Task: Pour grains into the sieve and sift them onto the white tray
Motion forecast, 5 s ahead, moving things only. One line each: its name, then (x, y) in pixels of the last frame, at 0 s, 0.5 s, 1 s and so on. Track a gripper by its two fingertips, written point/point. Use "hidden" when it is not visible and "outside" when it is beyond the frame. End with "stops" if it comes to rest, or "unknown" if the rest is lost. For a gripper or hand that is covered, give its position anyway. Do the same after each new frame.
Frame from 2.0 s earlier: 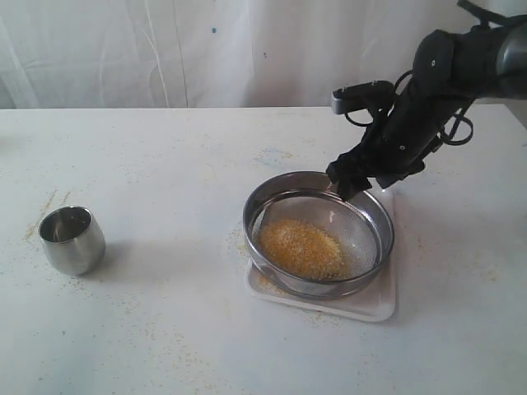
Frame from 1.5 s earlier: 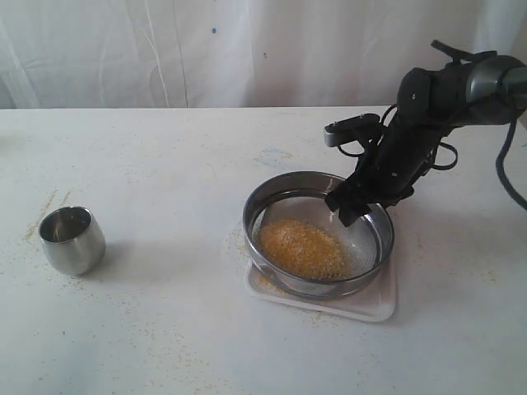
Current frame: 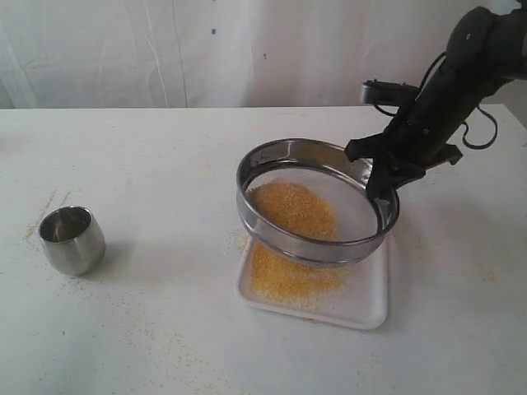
round metal sieve: (318, 202) (324, 213) (330, 224) (328, 229) (323, 226) (330, 206) (338, 187) (331, 194) (321, 204) (327, 204) (321, 195)
fine yellow grains: (294, 235) (300, 242) (306, 248) (307, 253) (305, 255) (308, 256) (311, 258) (309, 260) stops
coarse white grains: (295, 212) (303, 221) (312, 229) (310, 232) (305, 228) (313, 209) (321, 191) (315, 198) (306, 207) (313, 208) (309, 201)
robot's right gripper: (370, 197)/(372, 197) (379, 207)/(382, 206) (379, 216)/(382, 216) (376, 220)/(379, 220) (376, 222)/(379, 222) (396, 194)/(399, 194) (390, 183)/(393, 183) (383, 193)/(386, 193) (380, 192)/(383, 192) (377, 194)/(380, 194) (372, 182)/(374, 182)

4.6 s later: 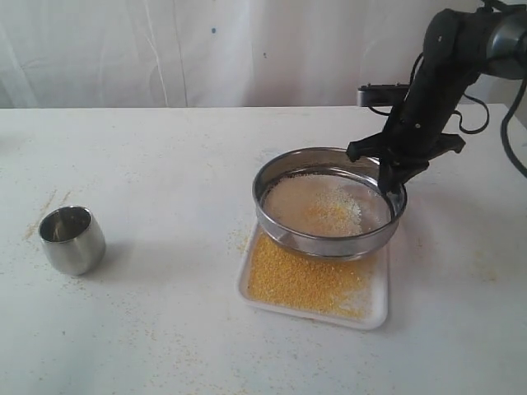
round metal sieve: (329, 203) (319, 193) (331, 212) (315, 201) (317, 209) (315, 211) (311, 209) (307, 207) (315, 211) (314, 234) (308, 239)
coarse white grains: (315, 207) (307, 199) (322, 221) (310, 210) (312, 216) (309, 219) (306, 217) (304, 215) (311, 222) (308, 243) (302, 249)
robot's right gripper: (381, 192)/(383, 191) (373, 183)/(376, 183) (380, 190)/(383, 190) (359, 185)/(361, 184) (359, 185)/(362, 185) (361, 193)/(363, 192) (364, 192)/(366, 191) (351, 187)/(353, 186) (367, 188)/(369, 187) (358, 217)/(370, 214) (353, 188)/(387, 180)

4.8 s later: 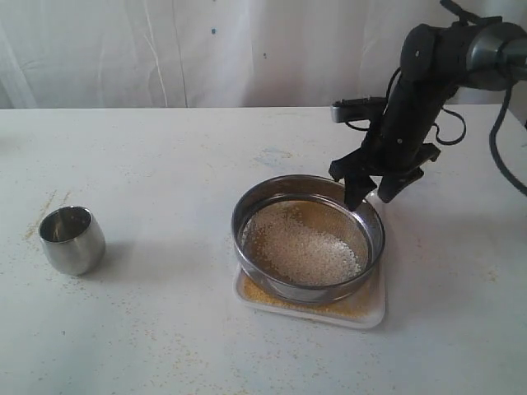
robot's right gripper: (348, 210)/(380, 203) (379, 147)/(404, 141) (434, 186)/(434, 186) (467, 219)/(467, 219) outside outside outside outside outside stops

